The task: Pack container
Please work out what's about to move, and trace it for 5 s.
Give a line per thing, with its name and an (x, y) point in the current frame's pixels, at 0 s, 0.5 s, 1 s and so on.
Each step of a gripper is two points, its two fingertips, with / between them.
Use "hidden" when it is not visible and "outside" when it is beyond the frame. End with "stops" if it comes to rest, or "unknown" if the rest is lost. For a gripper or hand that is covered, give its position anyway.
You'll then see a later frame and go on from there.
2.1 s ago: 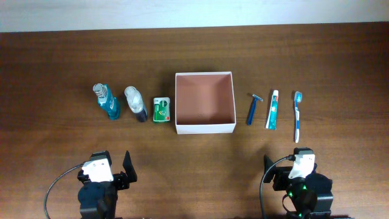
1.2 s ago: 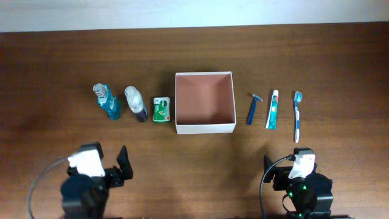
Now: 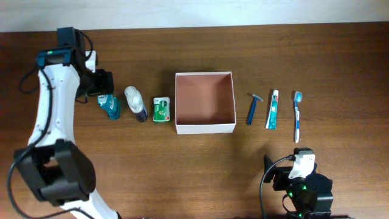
teal mouthwash bottle: (108, 102) (108, 102) (102, 75) (165, 78) (216, 84) (221, 84) stops
clear bottle with dark purple liquid: (136, 104) (136, 104) (136, 104) (136, 104) (136, 104) (136, 104) (136, 104) (136, 104) (137, 104) (148, 89) (166, 79)
robot's left gripper: (86, 95)/(111, 92) (98, 98)/(111, 97) (91, 75)/(101, 74) (169, 48)/(180, 51) (213, 80)/(222, 83) (211, 75)/(237, 87) (152, 54)/(185, 61) (122, 96)/(150, 95) (129, 102)/(146, 100) (132, 102)/(145, 100) (181, 69)/(196, 71)

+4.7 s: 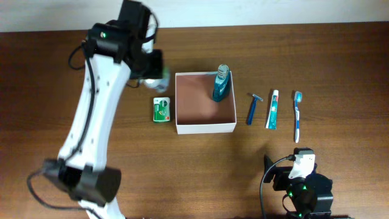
teal mouthwash bottle: (221, 84) (221, 83) (222, 83) (222, 82) (222, 82) (223, 81) (224, 79) stops
clear bottle with dark purple liquid: (156, 78) (172, 80) (189, 82) (199, 82) (200, 82) (201, 82) (203, 83) stops
green soap box: (161, 109) (161, 109) (161, 109) (161, 109) (161, 109) (161, 109) (161, 109) (161, 109) (160, 111) (160, 98) (176, 86)
white open box with brown interior: (205, 102) (204, 100) (202, 98) (201, 97) (201, 97) (204, 97) (209, 98) (213, 99) stops
robot's left gripper: (146, 74)/(160, 73) (188, 75)/(201, 78) (186, 75)/(213, 80) (163, 63)/(194, 69) (121, 75)/(152, 74) (143, 111)/(165, 108) (161, 118)/(184, 119) (145, 106)/(170, 104) (151, 115)/(170, 114) (153, 109)/(166, 108) (175, 83)/(189, 81)

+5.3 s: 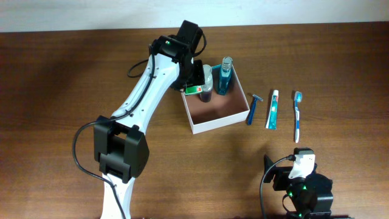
green soap box: (191, 82) (192, 93) (193, 99) (193, 99) (193, 99) (193, 99) (193, 99) (191, 98) (184, 91) stops
white open box with brown interior: (214, 99) (214, 99) (214, 99) (214, 99) (214, 99) (214, 99) (214, 99) (210, 98) (199, 96) stops
robot's left gripper: (187, 85)/(200, 83) (177, 93)/(201, 87) (142, 84)/(168, 79) (95, 81)/(135, 74) (80, 88)/(123, 80) stops
robot's right gripper: (265, 157)/(293, 156) (265, 157)/(293, 156) (265, 157)/(293, 156) (258, 154)/(284, 152) (269, 146)/(298, 143) (250, 107)/(281, 107) (239, 94)/(253, 93) (234, 109)/(236, 109) (226, 108)/(240, 107) (245, 101)/(259, 104) (248, 110)/(259, 115)

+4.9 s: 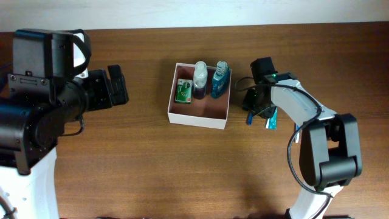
blue disposable razor: (253, 109) (255, 112) hidden (204, 102) (191, 114) stops
teal toothpaste tube: (273, 110) (273, 110) (273, 110) hidden (273, 110) (273, 110) (273, 110) (271, 111) (271, 112) (263, 109) (237, 102)
robot's right gripper: (247, 109)/(258, 114) (254, 114)/(254, 114) (243, 98)/(243, 98) (202, 97)/(202, 97) (210, 101)/(226, 88) (269, 90)/(285, 94) (268, 107)/(275, 109) (269, 94)/(269, 94) (259, 81)/(272, 80) (262, 107)/(272, 108) (267, 106)/(267, 106)

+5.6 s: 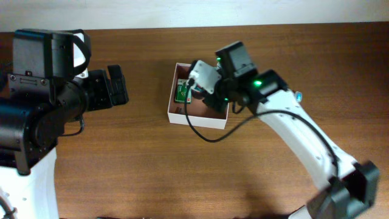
teal toothpaste tube: (207, 93) (200, 105) (198, 111) stops
blue and white toothbrush: (297, 116) (297, 116) (297, 116) (296, 117) (294, 116) (261, 103) (204, 100) (199, 107) (195, 113) stops
robot's right gripper: (201, 94)/(201, 94) (196, 98)/(203, 83) (289, 74)/(309, 78) (292, 105)/(306, 110) (295, 114)/(295, 114) (270, 78)/(270, 78) (196, 96)/(196, 96) (191, 111)/(199, 83) (197, 90)/(223, 60) (249, 83)/(289, 66) (319, 152)/(369, 146)

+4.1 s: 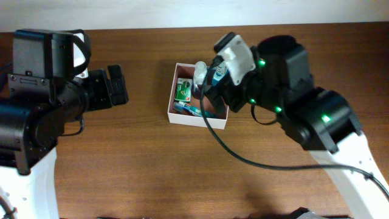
robot's left gripper: (80, 88)/(123, 80) (80, 88)/(123, 80) (80, 87)/(123, 80) (79, 87)/(123, 80) (79, 87)/(123, 80) (79, 88)/(123, 80) (51, 108)/(92, 96) (97, 153)/(129, 149) (104, 156)/(134, 154) stops
robot's right gripper: (199, 89)/(226, 61) (269, 86)/(312, 71) (311, 156)/(358, 150) (270, 146)/(303, 142) (266, 148)/(297, 145) stops

